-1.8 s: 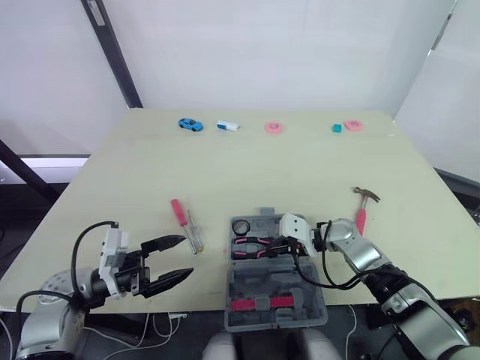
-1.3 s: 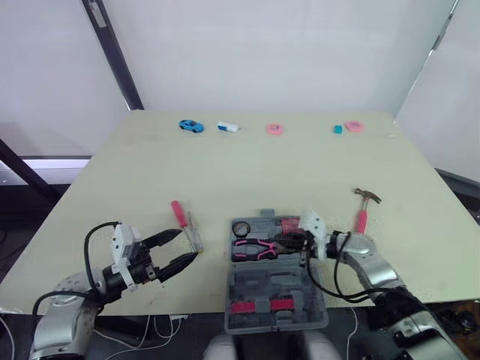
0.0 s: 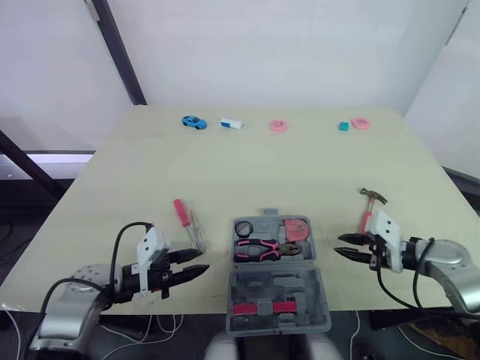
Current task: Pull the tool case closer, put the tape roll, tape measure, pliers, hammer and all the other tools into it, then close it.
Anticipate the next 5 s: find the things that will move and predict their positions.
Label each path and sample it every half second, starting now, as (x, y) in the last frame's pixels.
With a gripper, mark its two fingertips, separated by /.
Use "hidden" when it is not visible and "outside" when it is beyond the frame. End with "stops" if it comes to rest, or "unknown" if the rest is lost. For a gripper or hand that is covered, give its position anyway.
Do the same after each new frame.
grey tool case: (277, 274) (276, 274) (276, 272) (275, 269) (275, 256) (275, 249) (275, 245) stops
pink and black pliers: (266, 250) (266, 249) (266, 248) (265, 244) (266, 234) (267, 228) (267, 225) stops
black tape roll: (244, 229) (243, 229) (243, 227) (242, 224) (244, 215) (245, 210) (246, 207) stops
pink tape measure: (296, 229) (296, 229) (295, 228) (294, 224) (294, 216) (294, 211) (295, 209) stops
left gripper: (204, 251)/(210, 265) (224, 266)/(225, 269) (233, 266)/(233, 268) (237, 260)/(236, 262) (238, 248)/(238, 250) (239, 241)/(239, 243) (240, 237)/(239, 239) (240, 236)/(239, 238) (239, 235)/(239, 237) (226, 236)/(228, 238) (204, 238)/(209, 242)
right gripper: (337, 237)/(335, 249) (321, 257)/(321, 260) (315, 259)/(315, 261) (310, 255)/(311, 258) (309, 245)/(309, 247) (308, 239)/(309, 242) (307, 237)/(308, 239) (306, 235)/(307, 238) (306, 234)/(307, 237) (322, 233)/(320, 237) (348, 231)/(343, 239)

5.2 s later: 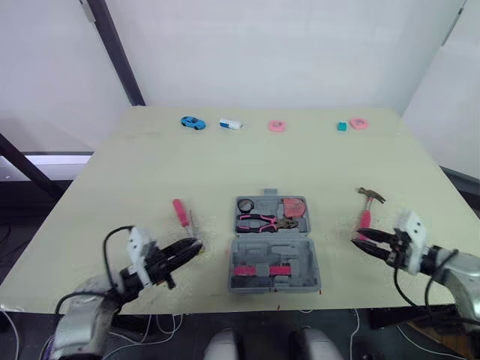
left gripper: (197, 238)/(203, 243) (160, 251)/(180, 267) (158, 243)/(179, 259) (189, 223)/(207, 245) (213, 211)/(230, 237) (184, 218)/(209, 226) (179, 213)/(212, 218) (183, 220)/(223, 222) (187, 223)/(221, 227) (202, 227)/(212, 229) (204, 225)/(210, 227)
right gripper: (357, 230)/(351, 240) (402, 238)/(383, 262) (406, 241)/(388, 263) (378, 213)/(358, 232) (371, 196)/(346, 203) (328, 188)/(314, 214) (319, 198)/(316, 234) (322, 201)/(320, 238) stops

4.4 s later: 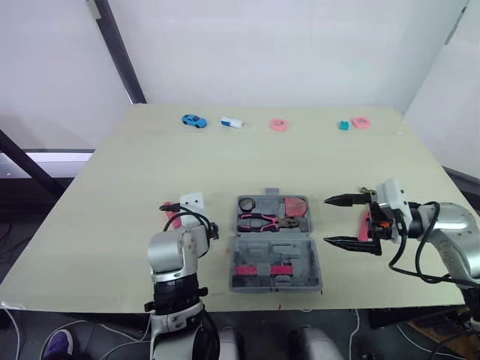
clear tester screwdriver: hidden hidden (211, 221) (238, 225) (259, 233) (266, 242) (267, 242) stops
left gripper: (202, 227)/(212, 229) (204, 226)/(210, 228) (208, 222)/(213, 224) (235, 225)/(238, 228) (256, 232)/(258, 237) (263, 241)/(265, 246) (263, 241)/(264, 247) (263, 242)/(264, 247) (263, 241)/(264, 246) (262, 240)/(263, 244) (262, 238)/(262, 242)
right gripper: (324, 201)/(323, 238) (324, 201)/(322, 238) (329, 204)/(326, 241) (353, 213)/(347, 251) (370, 219)/(362, 257) (375, 220)/(367, 258) (375, 221)/(366, 259) (374, 222)/(365, 260) stops

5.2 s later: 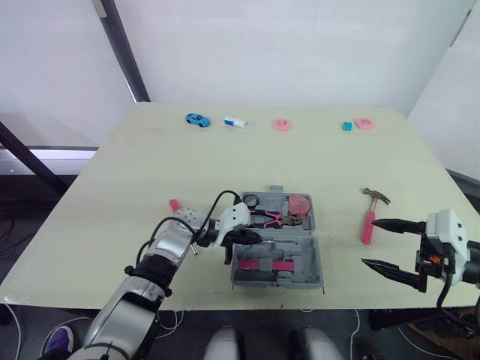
black tape roll: (251, 202) (251, 202) (251, 202) (249, 202) (248, 202) (246, 203) (242, 203) stops
pink tape measure: (299, 205) (299, 205) (299, 206) (297, 206) (296, 205) (295, 205) (290, 205) stops
pink-handled screwdriver: (184, 226) (184, 226) (184, 226) (183, 227) (181, 228) (179, 229) (174, 231) stops
pink-handled hammer: (371, 215) (371, 215) (371, 215) (369, 215) (368, 214) (366, 214) (362, 211) (363, 212) (363, 233) (361, 252) (358, 260)
left gripper: (262, 238)/(262, 241) (229, 236)/(234, 240) (197, 235)/(207, 239) (160, 255)/(181, 264) (182, 241)/(204, 260) (214, 216)/(232, 245) (213, 208)/(226, 240) (204, 220)/(213, 253) (206, 227)/(215, 262) (208, 236)/(215, 273) (210, 242)/(216, 280)
right gripper: (371, 222)/(361, 259) (365, 218)/(351, 249) (359, 215)/(340, 238) (390, 233)/(369, 254) (393, 220)/(369, 233) (379, 199)/(355, 203) (372, 199)/(352, 201) (363, 200)/(356, 200) (361, 221)/(354, 223) (361, 233)/(350, 239) (365, 231)/(346, 242)

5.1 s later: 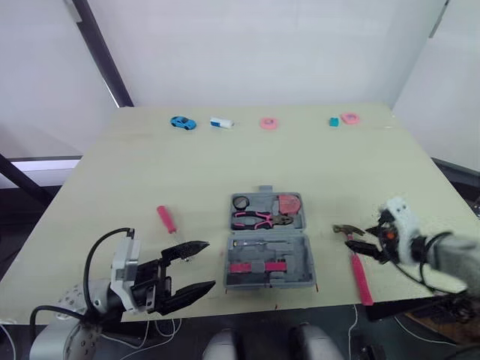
pink-handled hammer: (357, 262) (356, 261) (354, 260) (353, 259) (363, 243) (365, 231) (341, 234) stops
left gripper: (210, 243)/(216, 282) (212, 245)/(218, 284) (213, 247)/(220, 285) (215, 249)/(222, 287) (214, 249)/(220, 288) (213, 250)/(218, 290) (211, 253)/(216, 293) (212, 252)/(217, 292) (219, 242)/(223, 284) (223, 237)/(229, 278) (218, 245)/(223, 287)
right gripper: (365, 230)/(345, 242) (363, 232)/(348, 241) (361, 234)/(351, 240) (359, 236)/(354, 238) (374, 243)/(369, 247) (379, 250)/(374, 254) (352, 250)/(343, 253) (353, 241)/(331, 245) (355, 241)/(333, 241) (347, 239)/(330, 245) (343, 240)/(338, 242)

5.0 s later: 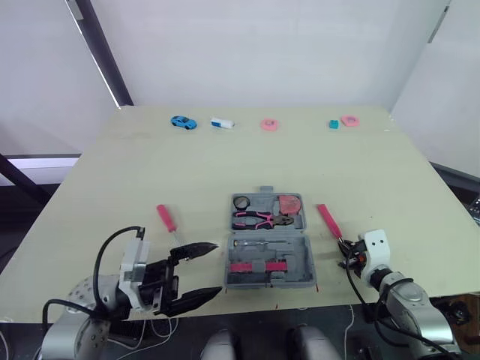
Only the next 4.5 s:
pink-handled hammer: (337, 235) (332, 219) (313, 227) (287, 243) (281, 246) (273, 250) (263, 251) stops
left gripper: (218, 245)/(223, 287) (216, 245)/(220, 286) (192, 241)/(197, 278) (173, 233)/(177, 268) (189, 224)/(192, 261) (193, 226)/(196, 264) (195, 229)/(197, 266) (195, 229)/(198, 267) (197, 231)/(200, 269) (199, 233)/(201, 270)
right gripper: (343, 240)/(338, 242) (337, 222)/(332, 225) (319, 224)/(318, 231) (297, 238)/(297, 244) (292, 241)/(291, 247) (283, 245)/(283, 251) (275, 246)/(275, 251) (274, 246)/(274, 251) (269, 243)/(269, 249) (265, 241)/(265, 247)

